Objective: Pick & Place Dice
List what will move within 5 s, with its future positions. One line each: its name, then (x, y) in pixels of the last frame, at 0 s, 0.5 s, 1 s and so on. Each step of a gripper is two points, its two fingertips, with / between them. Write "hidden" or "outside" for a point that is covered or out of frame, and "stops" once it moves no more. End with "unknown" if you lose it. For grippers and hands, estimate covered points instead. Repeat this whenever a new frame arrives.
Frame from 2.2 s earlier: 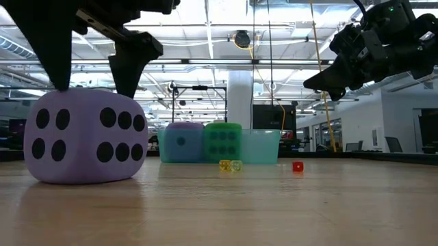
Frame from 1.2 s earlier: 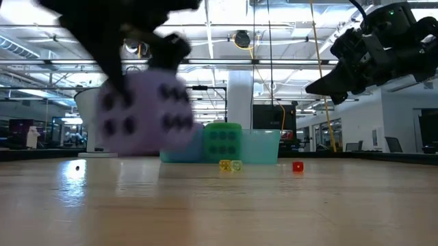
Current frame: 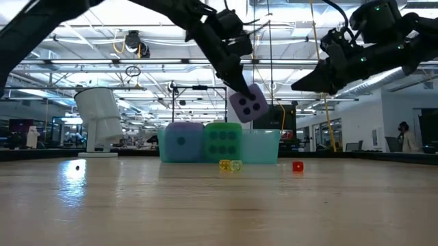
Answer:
large purple foam die: (248, 103) (246, 112) (244, 122) (241, 122) (237, 123) (235, 125) (235, 129) (235, 133) (231, 129) (224, 119) (221, 115)
translucent teal plastic bin: (219, 146) (215, 146) (211, 146) (207, 146) (203, 146) (199, 146) (197, 146) (194, 146) (190, 146) (183, 146) (180, 146)
large purple foam die: (184, 142) (180, 142) (177, 142) (173, 142) (169, 142) (166, 142) (164, 142) (162, 142) (156, 142) (148, 142) (145, 142)
large green foam die: (222, 142) (219, 142) (216, 142) (211, 142) (207, 142) (203, 142) (201, 142) (198, 142) (191, 142) (184, 142) (181, 142)
robot's left gripper: (248, 96)/(250, 96) (247, 113)/(248, 115) (241, 117)/(241, 118) (236, 118)/(236, 120) (234, 105)/(233, 106) (231, 124)/(230, 126) (234, 125)/(233, 127) (242, 123)/(238, 124) (241, 119)/(233, 120) (242, 114)/(235, 109) (241, 116)/(232, 111)
robot's right gripper: (294, 85)/(294, 85) (295, 88)/(295, 88) (276, 89)/(276, 89) (255, 114)/(255, 114) (252, 114)/(252, 114) (251, 112)/(251, 112) (247, 107)/(247, 107) (245, 116)/(245, 116) (245, 120)/(245, 120) (245, 119)/(245, 119) (245, 111)/(245, 111)

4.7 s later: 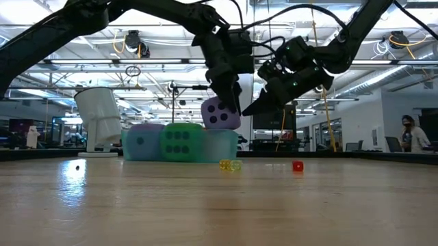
large purple foam die: (221, 115) (221, 115) (217, 119) (216, 113) (220, 111) (221, 92) (209, 91) (216, 89) (213, 86) (211, 81) (209, 74)
robot's left gripper: (238, 116)/(231, 112) (239, 120)/(231, 116) (234, 121)/(225, 118) (236, 117)/(225, 112) (240, 114)/(228, 105) (241, 91)/(228, 80) (228, 93)/(218, 79) (240, 91)/(229, 78) (239, 87)/(226, 71) (239, 89)/(223, 74) (234, 79)/(212, 58)
robot's right gripper: (244, 114)/(244, 114) (245, 113)/(245, 113) (243, 113)/(243, 113) (238, 108)/(238, 108) (250, 125)/(250, 125) (247, 119)/(247, 119) (240, 75)/(240, 75) (236, 82)/(236, 82) (239, 92)/(239, 92) (233, 63)/(233, 63) (237, 59)/(237, 59)

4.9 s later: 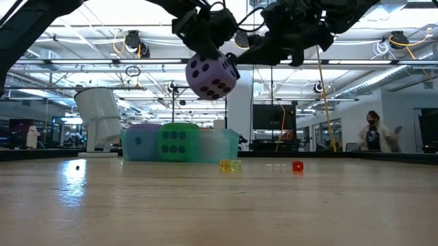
large purple foam die: (211, 75) (203, 70) (214, 45) (217, 47) (222, 80) (220, 95) (218, 110) (218, 113) (218, 113) (217, 116) (217, 121)
robot's left gripper: (235, 78)/(214, 57) (227, 70)/(205, 51) (237, 39)/(211, 16) (244, 54)/(226, 31) (236, 93)/(235, 80) (227, 106)/(229, 98) (199, 42)/(201, 35) (158, 67)/(159, 66) (127, 117)/(128, 117) (128, 124)/(129, 124) (131, 123)/(132, 123)
robot's right gripper: (236, 60)/(236, 60) (239, 51)/(239, 51) (236, 51)/(236, 51) (232, 54)/(232, 54) (233, 62)/(233, 62) (236, 99)/(236, 99) (237, 96)/(237, 96) (236, 86)/(236, 86) (222, 78)/(222, 78) (218, 122)/(218, 122) (220, 62)/(220, 62)

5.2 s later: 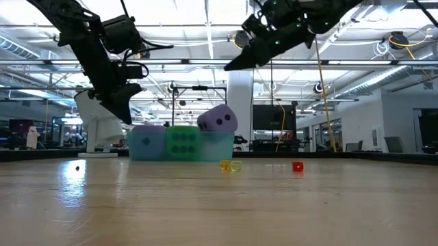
large purple foam die: (218, 124) (216, 124) (213, 124) (212, 124) (217, 125) (226, 125) (233, 126) (237, 124) (241, 123) (243, 122) (244, 127)
translucent teal plastic bin: (181, 146) (180, 146) (179, 146) (178, 146) (182, 146) (192, 146) (202, 146) (206, 146) (208, 146) stops
large purple foam die: (149, 142) (148, 142) (147, 142) (146, 142) (151, 142) (163, 142) (170, 142) (172, 142) stops
large green foam die: (183, 143) (182, 143) (181, 143) (180, 143) (184, 143) (196, 143) (204, 143) (207, 143) (208, 142) stops
robot's left gripper: (131, 123)/(132, 123) (122, 127)/(123, 127) (122, 126)/(122, 127) (112, 134)/(112, 135) (126, 148)/(127, 148) (147, 146)/(147, 146) (155, 144)/(155, 144) (155, 158)/(155, 158) (155, 159)/(155, 160) (154, 157)/(154, 158) (156, 155)/(156, 156)
robot's right gripper: (226, 66)/(226, 66) (223, 101)/(223, 101) (225, 113)/(225, 113) (231, 88)/(231, 88) (257, 106)/(257, 106) (260, 111)/(260, 111) (250, 116)/(250, 116) (242, 134)/(242, 134) (250, 139)/(250, 139) (262, 112)/(262, 112) (246, 95)/(246, 95)

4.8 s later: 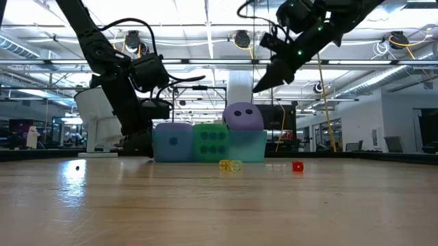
large purple foam die: (243, 122) (246, 135) (247, 142) (249, 142) (253, 142) (248, 142) (250, 143) (250, 143) (247, 142) stops
large purple foam die: (173, 142) (175, 142) (175, 142) (178, 142) (182, 142) (177, 142) (179, 142) (180, 142) (174, 142) stops
robot's left gripper: (154, 157)/(154, 157) (156, 155)/(156, 156) (157, 156)/(157, 156) (157, 154)/(157, 154) (149, 139)/(149, 139) (147, 157)/(147, 157) (151, 156)/(151, 156) (148, 157)/(148, 157) (150, 157)/(150, 157) (147, 158)/(147, 158) (147, 153)/(147, 153)
robot's right gripper: (255, 90)/(255, 90) (247, 124)/(247, 124) (264, 151)/(264, 151) (249, 105)/(249, 105) (281, 130)/(281, 130) (268, 146)/(268, 146) (263, 144)/(263, 144) (277, 136)/(277, 136) (264, 139)/(264, 139) (262, 141)/(262, 141) (265, 143)/(265, 143)

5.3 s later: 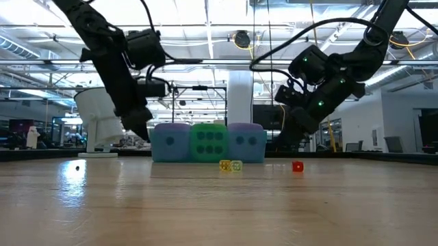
small red die: (298, 167) (298, 167) (298, 167) (298, 167) (298, 167) (298, 167) (298, 167) (298, 167) (297, 167) (291, 159) (282, 149)
robot's left gripper: (148, 140)/(148, 140) (157, 107)/(157, 107) (177, 68)/(177, 68) (147, 68)/(147, 68) (134, 76)/(133, 76) (124, 79)/(124, 78) (126, 71)/(126, 70) stops
robot's right gripper: (270, 149)/(270, 149) (282, 119)/(282, 119) (306, 84)/(306, 84) (315, 82)/(315, 82) (323, 69)/(323, 69) (323, 84)/(323, 84) (325, 127)/(316, 131) (305, 158)/(292, 155) (296, 180)/(286, 175) (293, 184)/(287, 181) (287, 180)/(286, 180)

